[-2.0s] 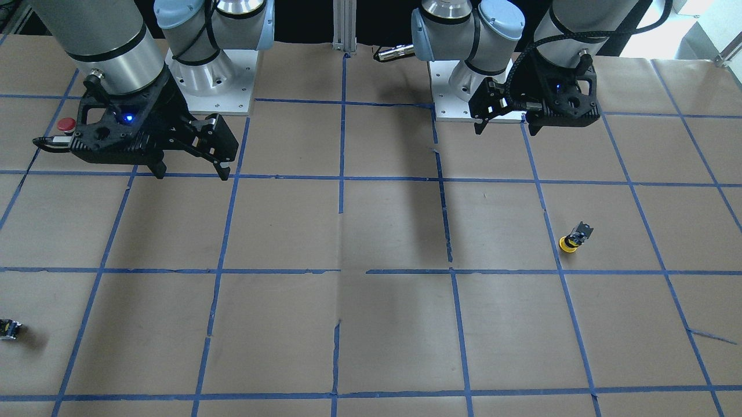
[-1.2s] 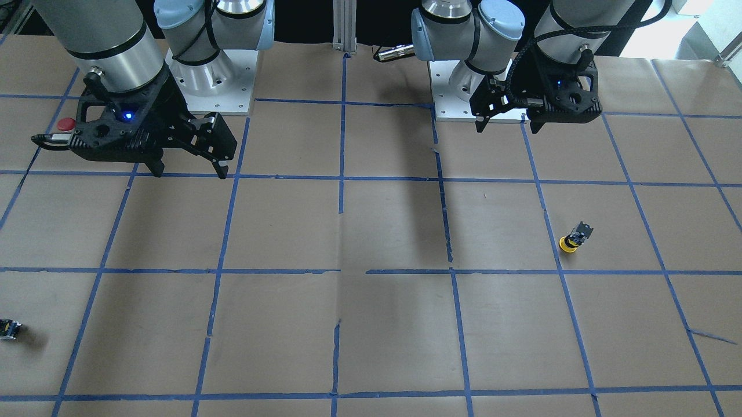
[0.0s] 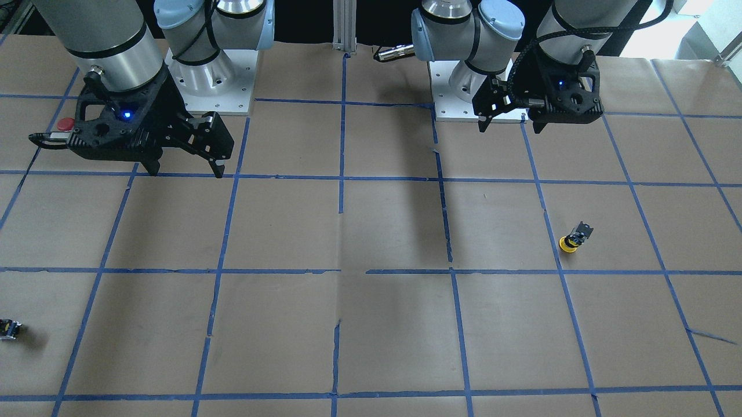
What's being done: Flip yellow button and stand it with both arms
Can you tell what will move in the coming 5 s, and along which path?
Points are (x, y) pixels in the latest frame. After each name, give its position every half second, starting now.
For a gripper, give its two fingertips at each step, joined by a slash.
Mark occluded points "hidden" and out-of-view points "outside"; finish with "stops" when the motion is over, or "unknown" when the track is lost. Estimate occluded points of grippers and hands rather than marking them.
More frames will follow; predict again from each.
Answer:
yellow push button: (576, 237) (576, 237) (576, 237) (576, 237) (576, 237) (575, 236) (573, 235) (546, 227) (504, 216) (463, 203) (411, 173)
robot's left gripper: (532, 131)/(483, 129) (561, 160)/(514, 153) (629, 210)/(586, 191) (617, 227)/(581, 204) (602, 233)/(567, 211) (597, 239)/(565, 218) (582, 234)/(569, 226) (579, 235)/(567, 227) (542, 220)/(530, 213) (471, 197)/(464, 192) (404, 159)/(403, 156)
robot's right gripper: (219, 173)/(159, 171) (212, 174)/(151, 173) (212, 175)/(151, 174) (211, 175)/(150, 174) (211, 175)/(150, 174) (211, 176)/(149, 174) (211, 176)/(149, 175) (210, 176)/(149, 174) (206, 176)/(145, 175) (174, 180)/(112, 175) (139, 168)/(97, 162)

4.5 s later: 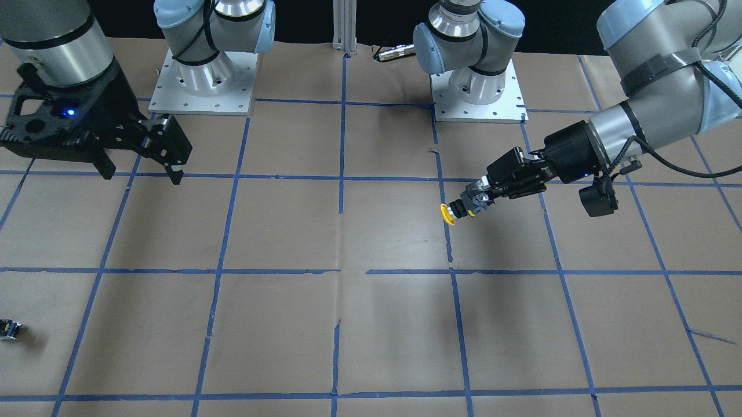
yellow push button: (466, 205) (415, 175) (364, 145) (318, 117) (311, 110) (308, 109) (306, 108) (306, 108) (295, 113) (272, 124) (243, 137)
robot's left gripper: (476, 199)/(469, 194) (408, 162)/(407, 159) (354, 130)/(353, 129) (327, 109)/(327, 106) (320, 100)/(321, 99) (315, 97)/(317, 95) (315, 102)/(316, 101) (314, 101)/(316, 100) (314, 98)/(316, 96) (322, 89)/(326, 88) (359, 139)/(345, 141)
robot's right gripper: (177, 179)/(115, 175) (140, 170)/(95, 164) (175, 125)/(158, 121) (249, 102)/(235, 106) (263, 112)/(249, 116) (273, 130)/(261, 129) (300, 123)/(285, 123) (305, 115)/(295, 115) (305, 111)/(297, 111) (298, 111)/(290, 112) (241, 144)/(231, 148)

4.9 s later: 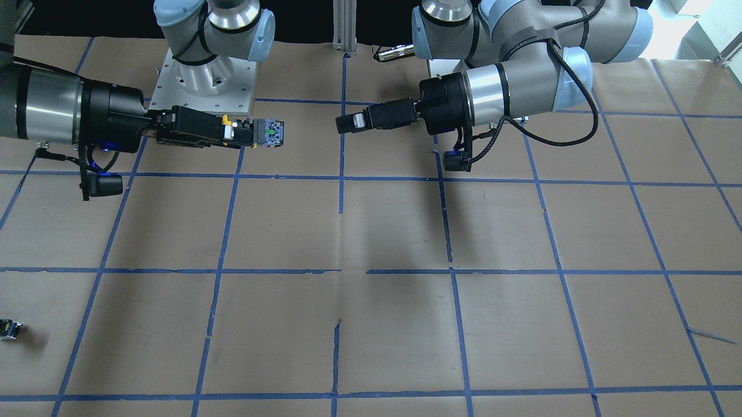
yellow push button: (254, 132) (199, 156) (144, 180) (92, 202) (65, 203) (38, 204) (36, 208) (40, 212) stops
robot's left gripper: (347, 123)/(335, 122) (413, 184)/(388, 190) (481, 193)/(442, 194) (555, 143)/(505, 140) (557, 127)/(505, 123) (535, 129)/(484, 123) (533, 129)/(482, 123) (533, 129)/(482, 122) (534, 126)/(482, 119) stops
robot's right gripper: (254, 136)/(245, 139) (198, 167)/(181, 176) (155, 186)/(137, 198) (102, 200)/(86, 214) (68, 201)/(54, 217) (43, 201)/(31, 216) (36, 205)/(22, 219) (46, 209)/(32, 224) (47, 193)/(13, 225) (29, 180)/outside (29, 175)/outside

